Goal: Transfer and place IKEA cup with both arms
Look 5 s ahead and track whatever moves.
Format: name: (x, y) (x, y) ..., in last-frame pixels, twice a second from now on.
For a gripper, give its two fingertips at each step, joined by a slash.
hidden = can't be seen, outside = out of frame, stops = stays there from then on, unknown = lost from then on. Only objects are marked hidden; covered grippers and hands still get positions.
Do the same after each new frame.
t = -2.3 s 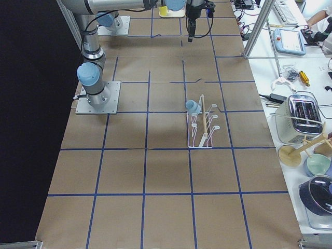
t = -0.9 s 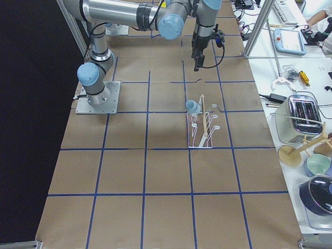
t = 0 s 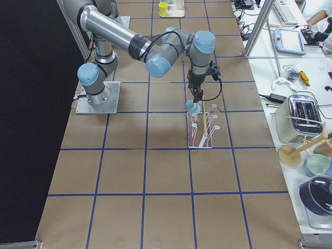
light blue cup: (193, 107) (193, 107) (193, 107) (193, 107) (193, 107) (194, 107) (195, 105) (195, 99) (196, 93) hidden hidden
robot's right gripper: (191, 87)/(196, 101) (189, 90)/(194, 104) (189, 94)/(194, 108) (187, 97)/(191, 111) (186, 98)/(190, 111) (190, 101)/(193, 110) (191, 100)/(194, 109) (193, 94)/(196, 104) (192, 82)/(194, 93) (180, 54)/(181, 66) (175, 26)/(175, 39)

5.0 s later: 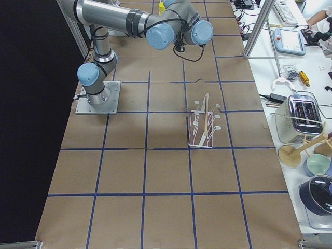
robot's right gripper: (175, 28)/(175, 40) (175, 20)/(175, 32) (174, 13)/(174, 24) (176, 1)/(176, 11) outside/(176, 4) outside/(176, 4) outside/(176, 3) outside/(176, 5) outside/(177, 6) outside/(177, 15) (181, 12)/(184, 27)

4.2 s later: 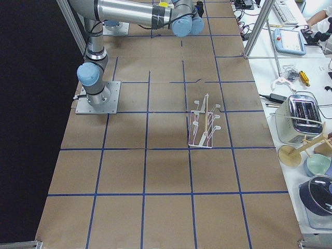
robot's left gripper: outside outside outside outside (181, 0)/(181, 1) (178, 4)/(178, 4) (177, 5)/(177, 5) (177, 5)/(177, 6) (178, 0)/(176, 7) outside outside
robot's right gripper: outside/(176, 9) (180, 5)/(181, 21) (184, 21)/(186, 34) (187, 29)/(189, 40) (187, 30)/(188, 41) (188, 29)/(188, 40) (188, 29)/(189, 40) (188, 29)/(189, 40) (187, 30)/(187, 40) stops

